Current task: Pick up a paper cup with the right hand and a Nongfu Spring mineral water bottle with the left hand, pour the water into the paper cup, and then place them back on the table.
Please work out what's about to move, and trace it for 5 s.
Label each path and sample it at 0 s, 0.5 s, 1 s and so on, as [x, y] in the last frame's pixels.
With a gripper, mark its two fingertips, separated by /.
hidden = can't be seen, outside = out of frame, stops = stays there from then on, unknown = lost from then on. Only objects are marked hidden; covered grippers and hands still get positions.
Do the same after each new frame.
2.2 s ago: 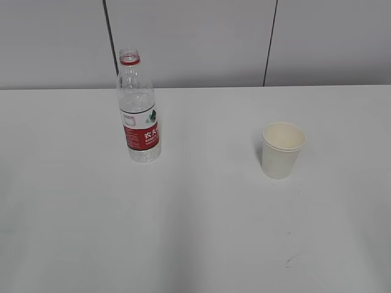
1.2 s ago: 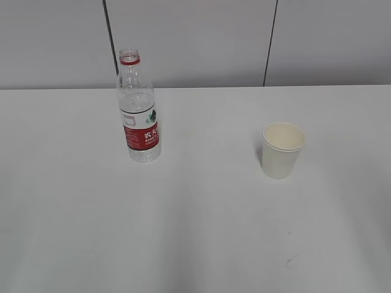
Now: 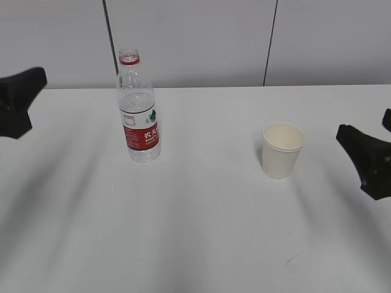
white paper cup: [282, 150] [282, 150] [282, 150] [281, 150] [280, 149] [279, 148] [279, 148] [275, 144] [271, 142] [269, 142] [268, 140]
robot's left gripper: [2, 67]/[35, 75] [39, 105]/[68, 117] stops
robot's right gripper: [342, 131]/[380, 119] [306, 168]/[335, 160] [304, 184]/[333, 178] [284, 181]/[310, 173] [273, 160]/[298, 153] [269, 164]/[293, 157] [269, 164]/[293, 157] [266, 156]/[290, 149] [260, 154]/[283, 146] [257, 156]/[282, 147] [251, 149]/[276, 142]

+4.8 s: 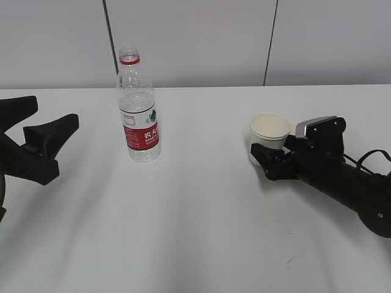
clear water bottle with red label: [138, 110] [138, 110] [138, 110] [138, 110] [138, 110] [138, 110] [139, 108] [138, 106] [139, 101] stops
white paper cup: [269, 140] [265, 140] [259, 144] [248, 150] [243, 154] [242, 155] [240, 157] [231, 161] [199, 158] [191, 150] [193, 150]
robot's left gripper: [40, 105]/[68, 118] [40, 105]/[68, 118] [51, 118]/[78, 130] [69, 136]/[97, 146] [101, 141]/[126, 150] [130, 119]/[153, 127] [140, 106]/[160, 113] [144, 107]/[158, 112] [141, 96]/[155, 106] [142, 91]/[152, 106] [142, 90]/[149, 107]
robot's right gripper: [255, 149]/[281, 141] [251, 150]/[271, 143] [248, 153]/[265, 146] [235, 162]/[250, 151] [233, 166]/[247, 154] [232, 167]/[246, 155] [231, 168]/[245, 157] [224, 177]/[236, 163] [184, 172]/[195, 155] [182, 165]/[193, 149] [185, 163]/[197, 149]

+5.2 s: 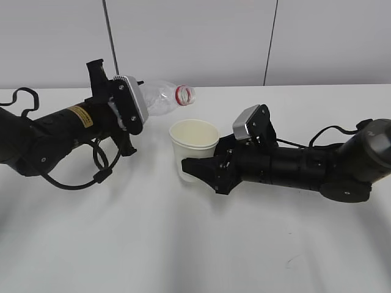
clear water bottle with red label: [138, 101] [138, 98] [138, 96] [137, 94] [137, 93] stops
robot's left gripper: [143, 87]/[149, 104] [142, 82]/[147, 100] [142, 78]/[146, 96] [143, 78]/[145, 95] [140, 73]/[143, 90] stops

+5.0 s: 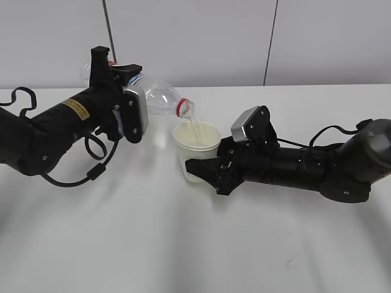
clear water bottle with red label: [135, 91] [135, 91] [135, 91] [136, 91] [136, 88] [132, 83] [125, 88] [118, 93] [115, 95] stops
white paper cup: [197, 151] [197, 151] [197, 151] [197, 149] [199, 146] [202, 139] [213, 128] [224, 116] [235, 115] [243, 125] [243, 127]
robot's left gripper: [140, 71]/[142, 88] [140, 70]/[142, 87] [140, 70]/[142, 87] [139, 70]/[141, 87] [144, 70]/[147, 88] [128, 68]/[139, 83] [116, 80]/[133, 85] [120, 98]/[135, 99] stops
robot's right gripper: [189, 165]/[202, 150] [189, 165]/[202, 150] [189, 165]/[202, 150] [189, 164]/[202, 150] [190, 160]/[204, 146] [192, 153]/[207, 140] [196, 145]/[212, 134] [206, 131]/[224, 122] [225, 118]/[245, 111] [230, 133]/[250, 128] [230, 134]/[250, 129]

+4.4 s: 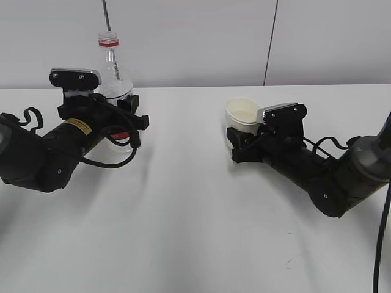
clear water bottle with red label: [116, 95] [116, 95] [116, 95] [117, 95] [117, 96] [118, 100] [119, 104] stops
robot's left gripper: [121, 97]/[136, 99] [121, 97]/[136, 99] [121, 97]/[136, 99] [121, 97]/[136, 99] [121, 97]/[136, 99] [122, 105]/[137, 107] [121, 105]/[140, 108] [115, 110]/[141, 114] [105, 116]/[133, 122] [81, 127]/[112, 132] [51, 160]/[86, 165]
robot's right gripper: [230, 132]/[250, 127] [230, 133]/[250, 128] [230, 138]/[250, 133] [227, 137]/[252, 132] [234, 146]/[259, 141] [250, 139]/[276, 133] [253, 133]/[280, 127] [254, 138]/[281, 132] [258, 139]/[285, 133] [267, 136]/[296, 129] [290, 157]/[321, 150]

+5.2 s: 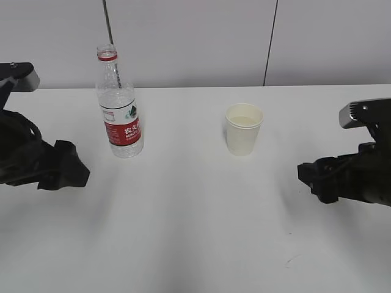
robot's left gripper: [41, 171]/[76, 176] outside/[21, 206] outside outside outside outside stops
robot's right gripper: [303, 172]/[336, 166] [358, 176]/outside [374, 218]/outside [365, 223]/outside outside outside outside outside outside outside outside

